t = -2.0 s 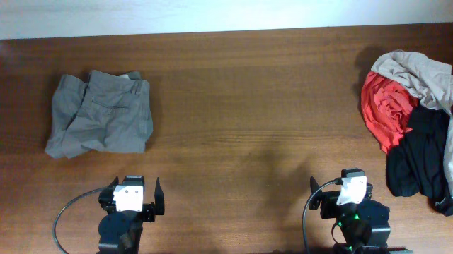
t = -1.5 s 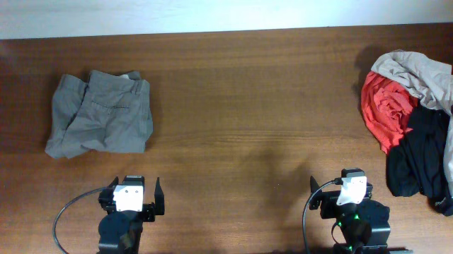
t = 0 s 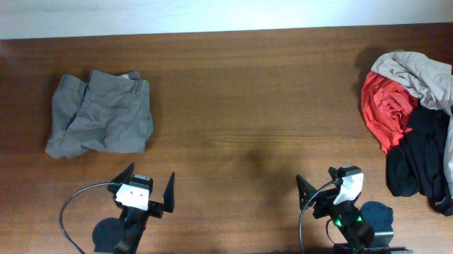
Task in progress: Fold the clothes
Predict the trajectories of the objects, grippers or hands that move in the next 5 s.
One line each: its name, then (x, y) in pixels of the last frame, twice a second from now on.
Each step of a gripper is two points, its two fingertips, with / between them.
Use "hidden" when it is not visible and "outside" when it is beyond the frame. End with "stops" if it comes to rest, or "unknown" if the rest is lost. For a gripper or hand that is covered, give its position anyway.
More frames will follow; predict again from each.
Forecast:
dark Nike T-shirt: hidden hidden hidden hidden hidden hidden hidden hidden (344, 121) (315, 119) (289, 116)
robot's left gripper: (134, 163)/(172, 172) (128, 133)/(170, 146) (146, 102)/(183, 111) (153, 103)/(189, 113) (152, 103)/(188, 113) (151, 103)/(187, 113) (151, 104)/(187, 113) (150, 101)/(186, 110) (147, 103)/(185, 113) (171, 106)/(203, 125) (223, 104)/(248, 138)
robot's right gripper: (298, 176)/(329, 169) (312, 166)/(345, 158) (315, 136)/(350, 143) (420, 104)/(448, 133) outside outside outside (428, 41)/(428, 41) (339, 60)/(339, 60) (309, 53)/(309, 53) (307, 61)/(307, 61)

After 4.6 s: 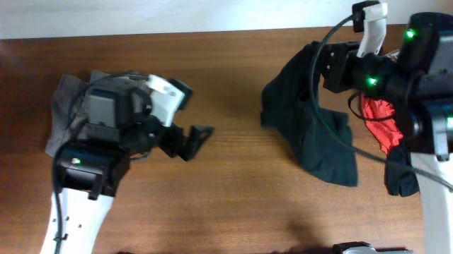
dark Nike T-shirt: (309, 119) (285, 115) (286, 112) (288, 109) (286, 110) (280, 113) (278, 114) (277, 114) (275, 115) (266, 115) (223, 115)
robot's left gripper: (186, 107)/(216, 131) (226, 100)/(251, 136) (245, 103)/(268, 141) (243, 101)/(268, 142) (252, 99)/(275, 136) (241, 90)/(261, 115) (238, 86)/(260, 112) (225, 77)/(251, 102) (243, 91)/(243, 91) (210, 77)/(210, 77) (198, 63)/(198, 63)
robot's right gripper: (309, 51)/(309, 51) (308, 67)/(308, 67) (314, 75)/(315, 75) (312, 48)/(312, 48) (281, 54)/(281, 54) (282, 60)/(282, 60) (277, 64)/(278, 64) (282, 67)/(282, 67) (282, 67)/(282, 67) (303, 82)/(305, 82) (296, 100)/(300, 100)

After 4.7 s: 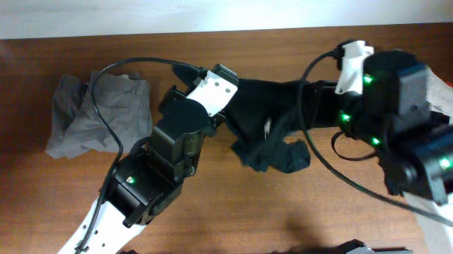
dark Nike T-shirt: (262, 114) (197, 116) (186, 103) (171, 99) (156, 101) (156, 97) (158, 104) (163, 107) (172, 104) (179, 99) (187, 95)
robot's left gripper: (205, 75)/(205, 75) (194, 55)/(194, 55) (165, 25)/(165, 25) (138, 10)/(138, 10) outside outside outside outside outside stops
robot's right gripper: (303, 89)/(307, 89) (289, 107)/(300, 104) (250, 117)/(265, 103) (230, 130)/(236, 110) (195, 151)/(197, 122) (189, 128)/(201, 103) (186, 126)/(197, 101) (187, 140)/(194, 113) (188, 142)/(194, 113) (188, 116)/(192, 100) (214, 86)/(214, 86)

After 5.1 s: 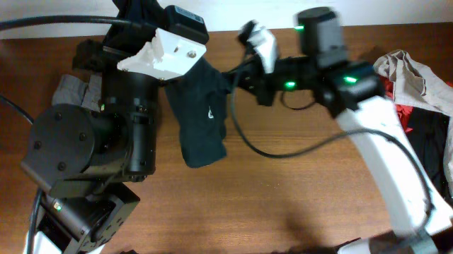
dark Nike T-shirt: (188, 94) (205, 87) (223, 78) (243, 93) (255, 120) (268, 147) (248, 132) (244, 121) (244, 126) stops
robot's left gripper: outside outside outside (176, 41)/(176, 41) (173, 87)/(173, 87) (175, 95)/(176, 95) (162, 79)/(163, 79) (172, 48)/(176, 50) (142, 53)/(168, 60) (124, 68)/(164, 80) (147, 109)/(185, 120)
robot's right gripper: (225, 79)/(225, 79) (278, 74)/(278, 74) (346, 57)/(346, 57) (386, 63)/(387, 63) (410, 100)/(410, 100) (407, 121)/(407, 121) (348, 94)/(348, 94) (307, 57)/(308, 57) (304, 54)/(332, 52) (331, 77)/(368, 74) (314, 111)/(347, 109)

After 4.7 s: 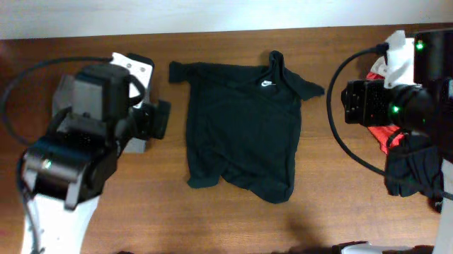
dark Nike T-shirt: (244, 126) (244, 126) (244, 126) (244, 126) (245, 127) (246, 129) (246, 132) (245, 137) (245, 137) (251, 136) (253, 131)
robot's left gripper: (119, 92)/(166, 104) (157, 127)/(191, 136) (165, 156)/(195, 162) (181, 167)/(196, 169) (180, 177)/(180, 177) (163, 157)/(163, 157) (158, 161)/(167, 161) (175, 104)/(176, 104) (199, 123)/(199, 123) (190, 131)/(190, 131) (184, 133)/(184, 133)
robot's right gripper: (340, 96)/(381, 94) (299, 136)/(326, 136) (285, 179)/(305, 181) (287, 181)/(296, 182) (301, 186)/(301, 186) (315, 165)/(315, 165) (310, 170)/(326, 172) (302, 133)/(304, 134) (291, 155)/(291, 155) (309, 151)/(309, 151) (320, 120)/(330, 121)

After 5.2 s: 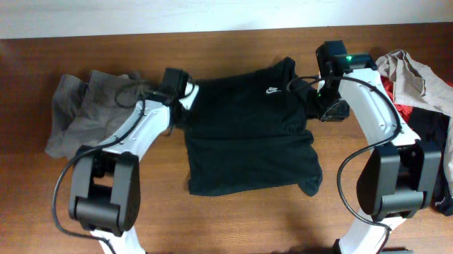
dark Nike T-shirt: (253, 131) (253, 131) (253, 130) (253, 129) (253, 128) (253, 128) (253, 128) (253, 128) (253, 128) (249, 126) (244, 125)
robot's left gripper: (179, 118)/(188, 121) (190, 82)/(193, 83) (201, 94)/(203, 95) (192, 108)/(192, 108) (183, 128)/(183, 128) (191, 85)/(199, 88) (214, 99)/(220, 106) (215, 105)/(221, 111) (218, 108)/(221, 111) (208, 86)/(208, 86) (180, 71)/(181, 72)
robot's right gripper: (310, 118)/(325, 119) (257, 145)/(271, 143) (263, 167)/(274, 167) (284, 164)/(296, 166) (297, 143)/(313, 143) (287, 132)/(308, 132) (275, 133)/(295, 137) (275, 144)/(294, 150) (276, 144)/(294, 150) (277, 145)/(295, 150) (279, 147)/(297, 153)

